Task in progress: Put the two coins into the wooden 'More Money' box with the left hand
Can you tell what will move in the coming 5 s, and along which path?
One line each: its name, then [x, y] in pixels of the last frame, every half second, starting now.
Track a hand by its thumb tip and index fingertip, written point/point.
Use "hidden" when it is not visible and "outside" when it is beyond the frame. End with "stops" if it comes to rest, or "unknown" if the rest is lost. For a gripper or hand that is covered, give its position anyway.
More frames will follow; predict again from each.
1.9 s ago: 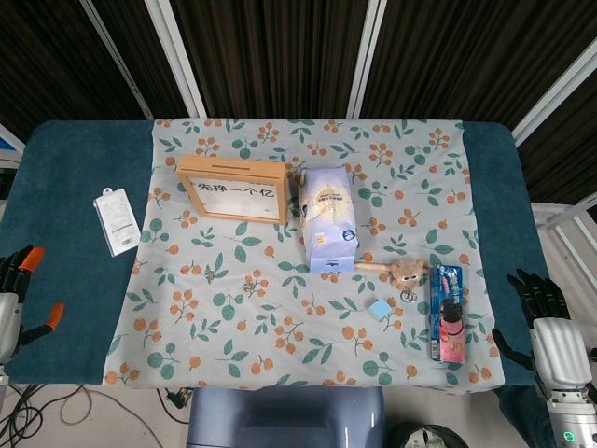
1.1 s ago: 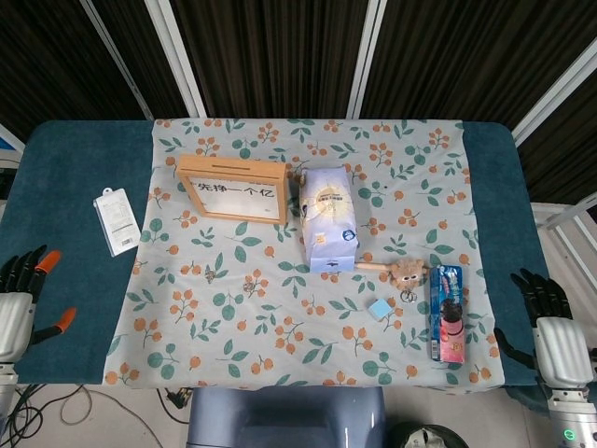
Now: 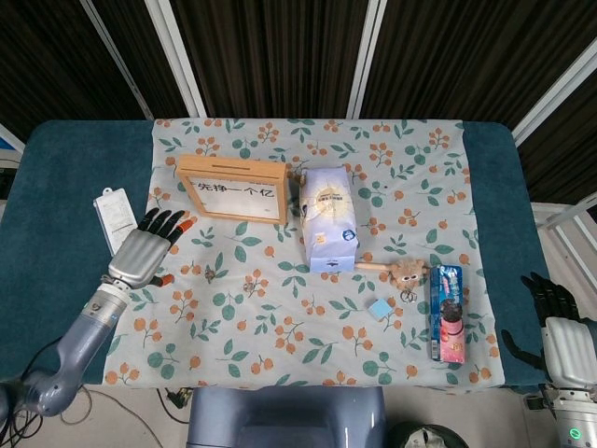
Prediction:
left robot hand: [172, 277]/[191, 222] [198, 276]/[219, 227] [204, 277]/[225, 231] [206, 280]/[227, 236] [208, 279]/[228, 235] [208, 279]/[229, 236] [209, 278]/[227, 244] [210, 276]/[218, 263] [210, 275]/[212, 271] [210, 275]/[211, 271] [204, 276]/[205, 272]
right robot hand: [504, 331]/[522, 278] [510, 333]/[529, 279] [511, 333]/[531, 279] [513, 331]/[534, 278] [515, 331]/[536, 278] [516, 331]/[537, 278] stops

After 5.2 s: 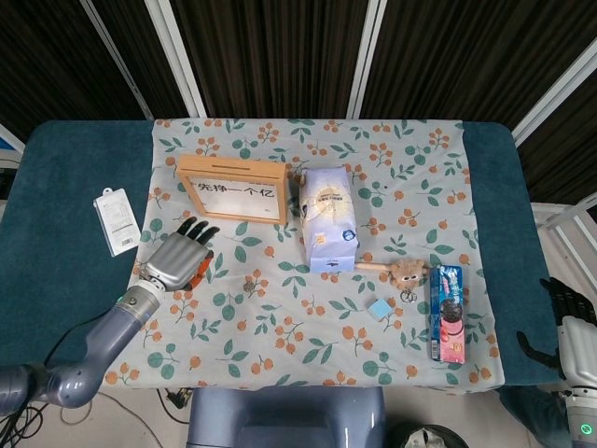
silver coin: [200, 275] [178, 234] [188, 201] [196, 176] [210, 164] [220, 161] [227, 160] [232, 161] stops
left robot hand: [199, 277]/[201, 273] [178, 236]/[179, 231] [188, 203]/[188, 198] [196, 178]/[197, 174] [210, 166]/[211, 161] [220, 163]/[221, 158] [227, 161]/[229, 157] [231, 162]/[234, 157] stops
right robot hand: [520, 333]/[541, 280] [519, 334]/[542, 282] [519, 334]/[543, 282] [519, 334]/[542, 283] [530, 330]/[560, 280] [536, 329]/[567, 280] [538, 329]/[571, 280] [541, 329]/[575, 280] stops

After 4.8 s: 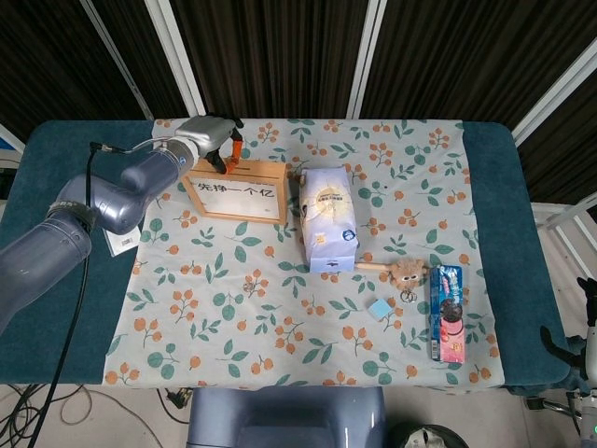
silver coin: [233, 163] [236, 164] [237, 163] [237, 163] [238, 163] [239, 164] [241, 183] [243, 210] stops
left robot hand: [232, 165]/[235, 161] [235, 165]/[238, 161] [236, 162]/[240, 158] [236, 162]/[240, 157] [237, 161]/[240, 156] [238, 160]/[242, 156] [237, 160]/[241, 156] [235, 159]/[240, 153] [224, 193]/[233, 180] [222, 259]/[236, 241] [240, 282]/[258, 258]

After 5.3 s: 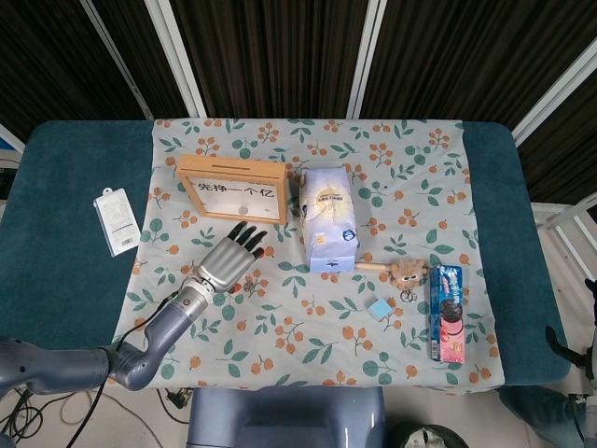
left robot hand: [242, 285]/[259, 258] [243, 285]/[265, 256] [245, 288]/[268, 260] [243, 287]/[268, 257] [244, 288]/[268, 259] [244, 288]/[268, 261] [244, 288]/[268, 261] [244, 287]/[268, 260] [244, 287]/[266, 261] [244, 287]/[261, 269] [243, 287]/[254, 278]

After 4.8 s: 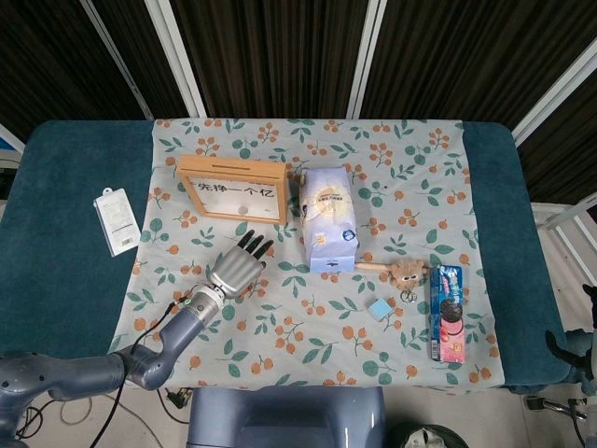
left robot hand: [243, 287]/[256, 275] [244, 288]/[252, 281] [246, 288]/[251, 283] [246, 287]/[251, 282] [246, 284]/[251, 279] [242, 255]/[247, 249] [230, 204]/[236, 198] [218, 166]/[223, 160] [233, 170]/[237, 164] stops

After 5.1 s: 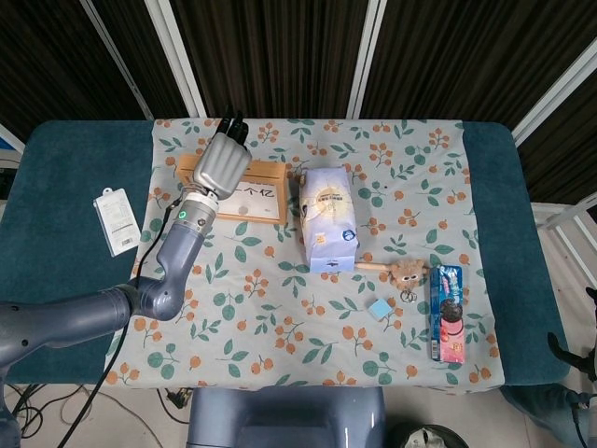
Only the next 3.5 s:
left robot hand: [235, 172]/[239, 166] [236, 172]/[240, 166] [236, 172]/[240, 166] [237, 172]/[241, 166] [237, 172]/[246, 163] [227, 175]/[239, 151] [168, 212]/[176, 175] [116, 269]/[117, 228]
right robot hand: [550, 334]/[588, 289] [550, 335]/[587, 290] [550, 335]/[588, 290] [551, 334]/[588, 290] [551, 334]/[589, 289] [552, 334]/[589, 289] [547, 329]/[581, 282] [532, 326]/[554, 273]

